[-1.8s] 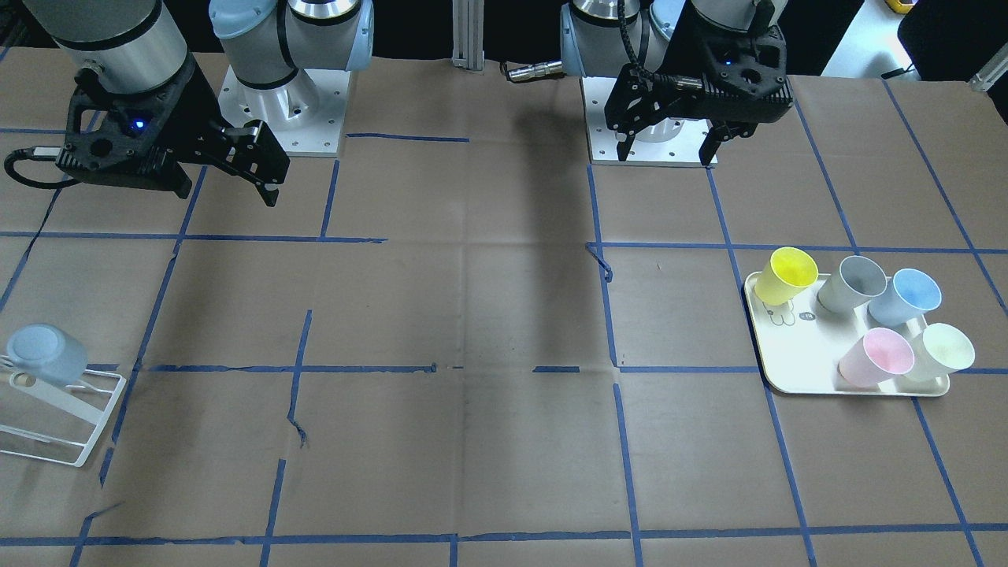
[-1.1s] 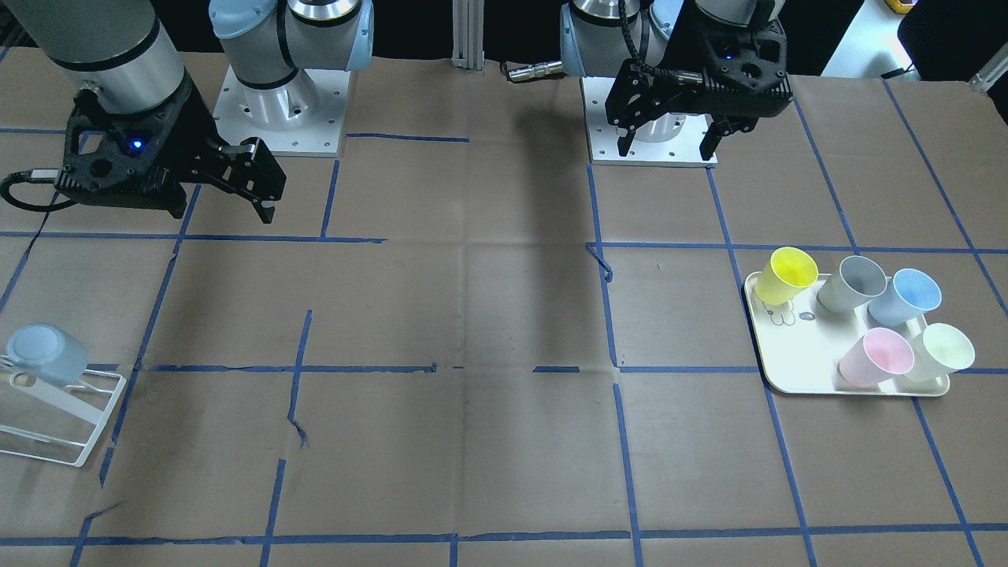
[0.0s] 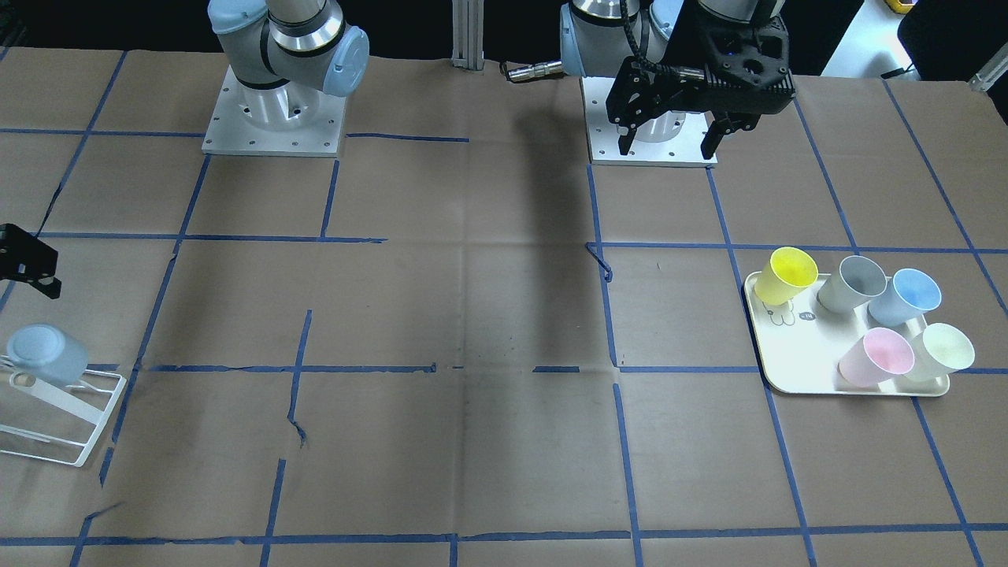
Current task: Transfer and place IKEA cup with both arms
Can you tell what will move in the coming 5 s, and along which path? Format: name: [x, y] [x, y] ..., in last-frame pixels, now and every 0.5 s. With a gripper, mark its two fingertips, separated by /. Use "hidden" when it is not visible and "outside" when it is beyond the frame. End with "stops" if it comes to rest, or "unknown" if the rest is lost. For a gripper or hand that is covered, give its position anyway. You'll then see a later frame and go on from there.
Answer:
light blue cup: [46, 353] [46, 353] [46, 353] [46, 353] [46, 353] [46, 353] [46, 355] [32, 347] [36, 304] [52, 244] [171, 215]
robot's left gripper: [701, 151]/[626, 147] [703, 151]/[628, 148] [702, 150]/[627, 147] [701, 149]/[626, 146] [701, 149]/[626, 145] [701, 149]/[626, 145] [701, 149]/[626, 145] [701, 149]/[626, 145] [702, 148]/[626, 145] [715, 138]/[640, 135] [761, 131]/[687, 123]
robot's right gripper: [56, 292]/outside [44, 316]/outside [75, 321]/[0, 330] [84, 332]/[10, 337] [73, 347]/outside [75, 351]/[3, 355] [70, 353]/[16, 357] [51, 346]/outside [19, 300]/outside [51, 235]/outside [181, 186]/[158, 213]

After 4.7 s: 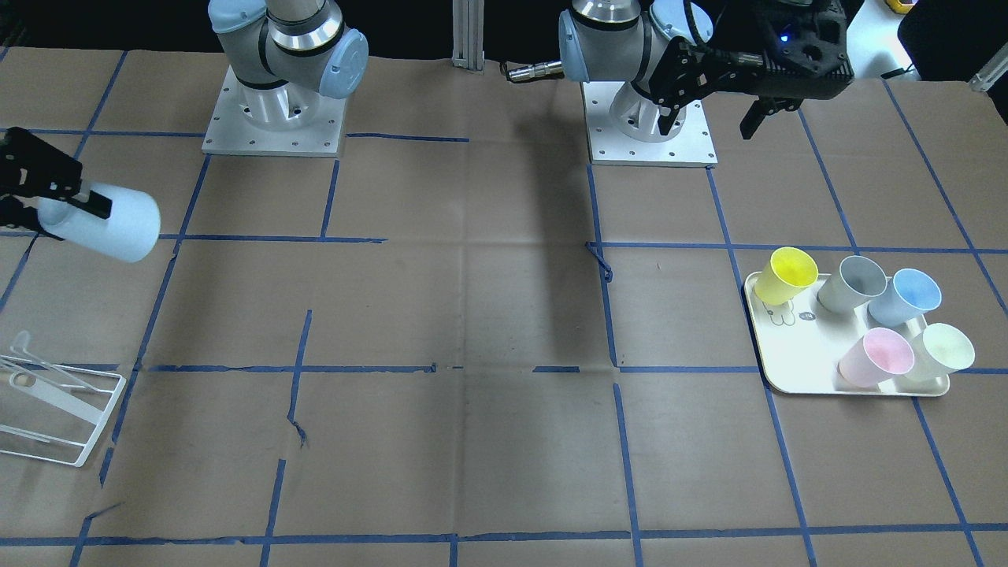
light blue cup: [102, 221] [230, 210] [358, 199] [486, 188] [515, 181] [515, 181] [516, 180] [517, 179] [519, 177] [521, 173] [524, 169]
robot's left gripper: [739, 132]/[664, 128] [765, 132]/[695, 116] [723, 104]/[685, 60] [673, 92]/[668, 27] [657, 135]/[661, 68] [613, 166]/[621, 109] [565, 165]/[570, 113] [546, 162]/[548, 114] [531, 141]/[531, 128] [531, 136]/[531, 134] [537, 136]/[537, 134]
robot's right gripper: [111, 211]/[71, 230] [240, 185]/[229, 216] [368, 207]/[373, 238] [480, 182]/[481, 214] [499, 174]/[498, 207] [499, 173]/[498, 207] [499, 173]/[498, 206] [500, 173]/[499, 206] [500, 172]/[499, 206] [495, 168]/[495, 209] [458, 175]/[461, 221]

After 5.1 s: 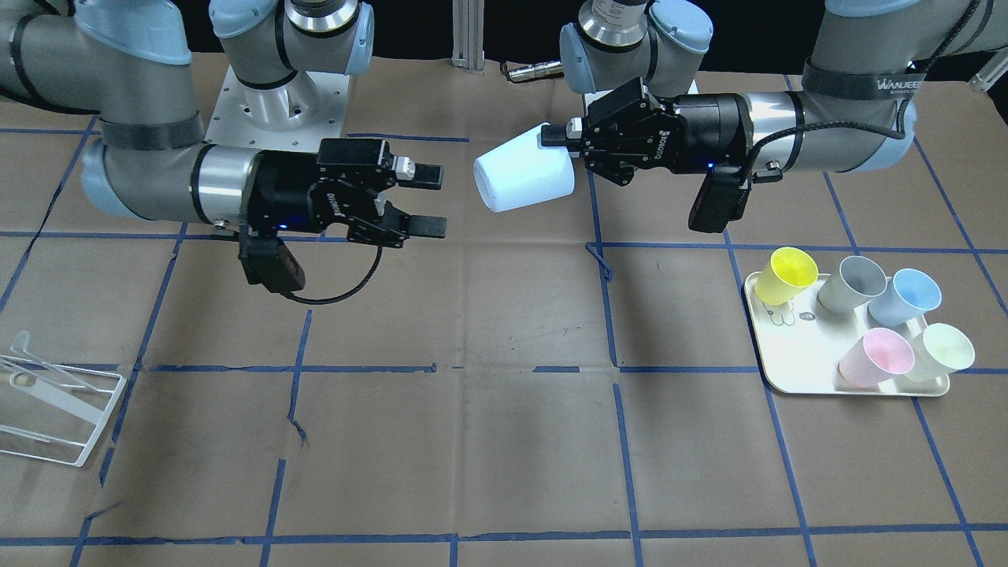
light blue cup: [524, 169] [591, 210] [657, 252] [724, 294] [763, 314] [798, 328] [805, 336] stops
robot's left gripper: [539, 134]/[539, 132] [556, 137]/[555, 136] [610, 201]/[609, 200] [700, 268]/[699, 268] [787, 303]/[785, 303] [799, 323]/[797, 323] [798, 327]/[789, 329] [823, 327]/[778, 332] [817, 296]/[756, 298] [754, 244]/[682, 241] [754, 204]/[674, 201]
robot's right gripper: [441, 179]/[446, 224] [363, 193]/[353, 230] [301, 234]/[247, 251] [275, 239]/[200, 242] [275, 234]/[197, 235] [286, 227]/[206, 229] [273, 227]/[191, 227] stops

